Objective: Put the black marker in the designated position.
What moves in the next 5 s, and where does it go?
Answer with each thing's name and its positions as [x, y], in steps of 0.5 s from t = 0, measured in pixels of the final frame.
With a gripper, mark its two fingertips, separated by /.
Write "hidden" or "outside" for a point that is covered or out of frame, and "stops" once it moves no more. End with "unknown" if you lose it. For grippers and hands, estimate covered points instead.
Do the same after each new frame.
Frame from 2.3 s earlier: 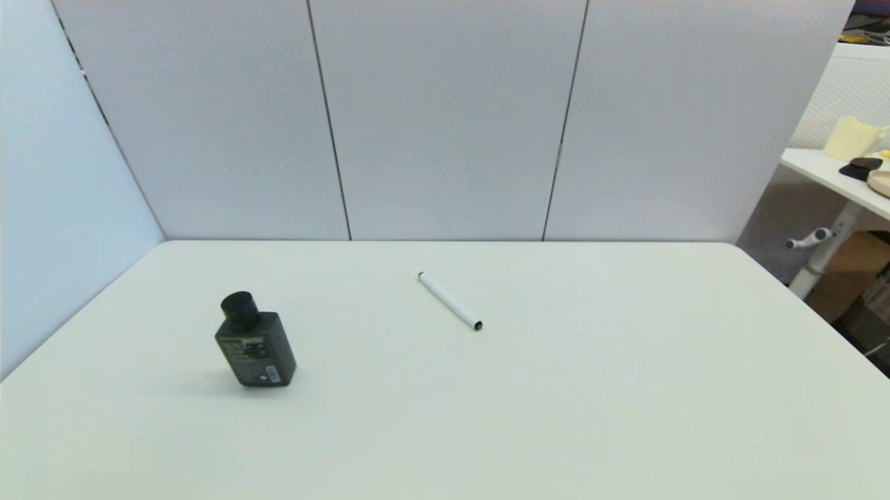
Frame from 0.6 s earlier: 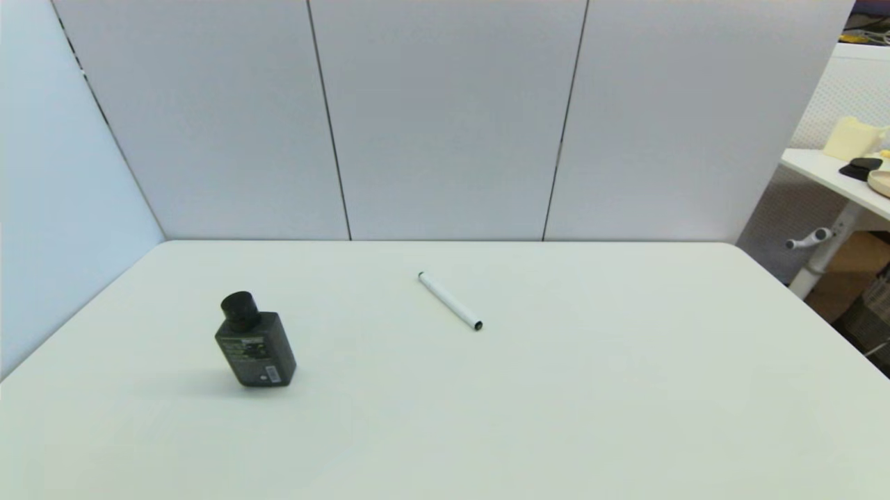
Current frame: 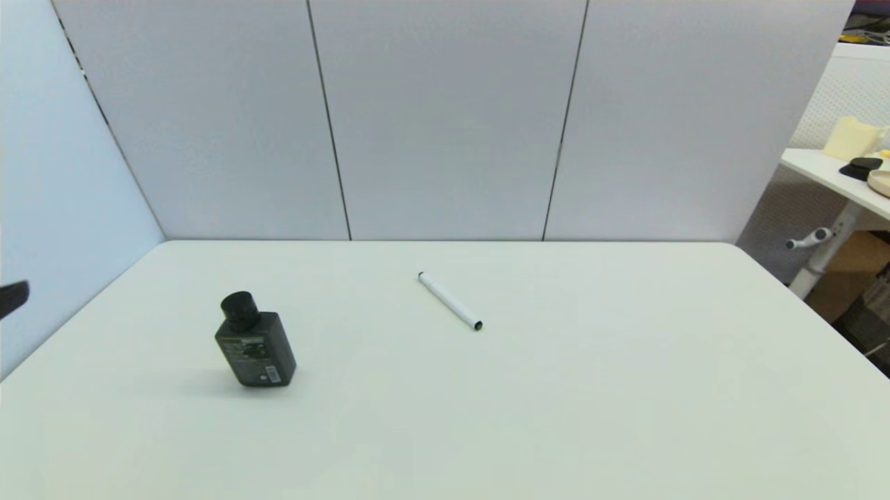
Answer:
robot's left gripper: outside/[45, 270] [205, 179]/[248, 238] [352, 221]/[370, 273] [415, 253]/[436, 300] [431, 253]/[452, 301] [420, 257]/[434, 306] [421, 263]/[437, 308] [414, 244]/[460, 267] [396, 254]/[454, 262] [406, 264]/[460, 277] [407, 269]/[460, 285]

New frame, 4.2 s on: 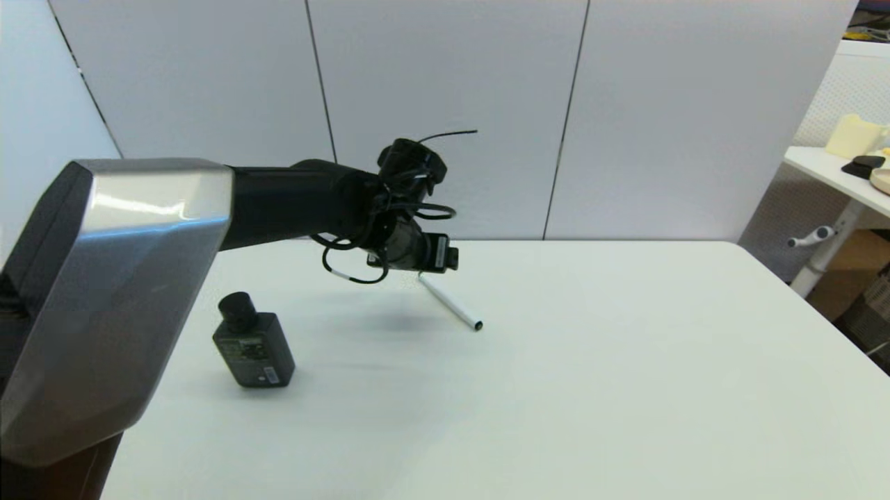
robot's left gripper: [401, 259]/[457, 267] [407, 267]/[460, 282] [403, 266]/[456, 283] [405, 272]/[462, 278] [406, 277]/[463, 281] [408, 282]/[465, 289] [409, 285]/[466, 292] stops

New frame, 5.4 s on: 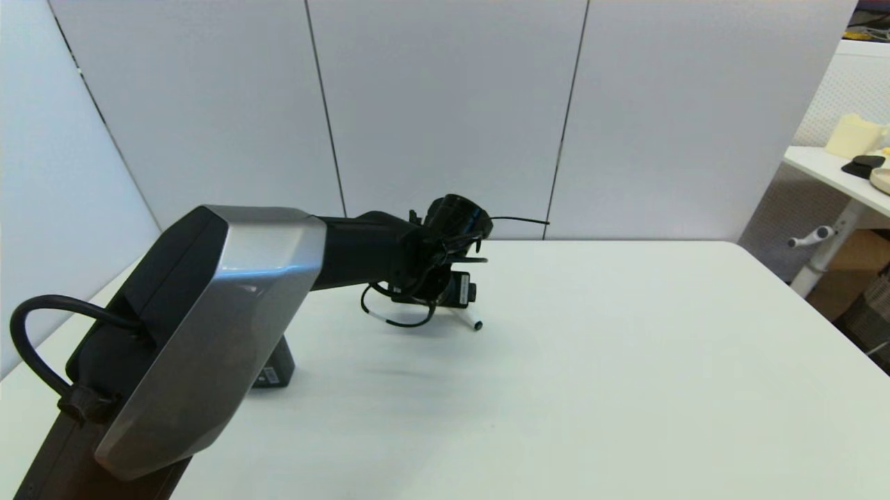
white marker with black ends: [451, 300] [451, 300] [446, 302] [441, 304] [436, 305] [423, 293] [352, 249] [227, 213] [135, 241] [127, 289] [146, 300]
robot's left gripper: [410, 288]/[465, 295] [411, 287]/[466, 293] [411, 288]/[466, 294] [421, 289]/[457, 293] [436, 290]/[441, 291] [429, 281]/[434, 282] [366, 233]/[373, 234] [235, 186]/[244, 187] [140, 213]/[149, 213] [134, 278]/[144, 278] [154, 287]/[162, 288]

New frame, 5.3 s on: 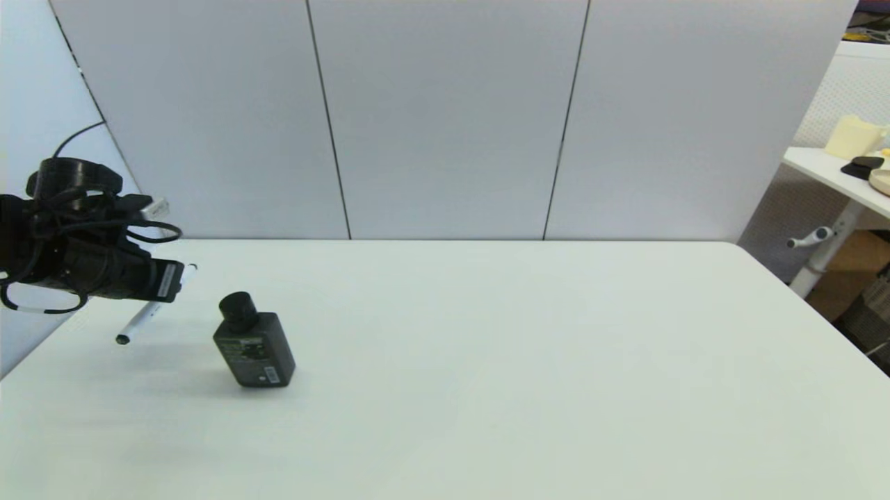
white marker with black ends: [159, 301] [181, 314] [187, 318] [192, 320] [196, 324] [199, 330] stops
robot's left gripper: [175, 286]/[181, 287] [197, 299]/[203, 300] [202, 302]/[208, 302] [205, 304]/[211, 305] [204, 307]/[218, 307] [182, 294]/[225, 297] [109, 223]/[177, 227] outside/[91, 157] outside/[64, 321] outside/[44, 472] outside

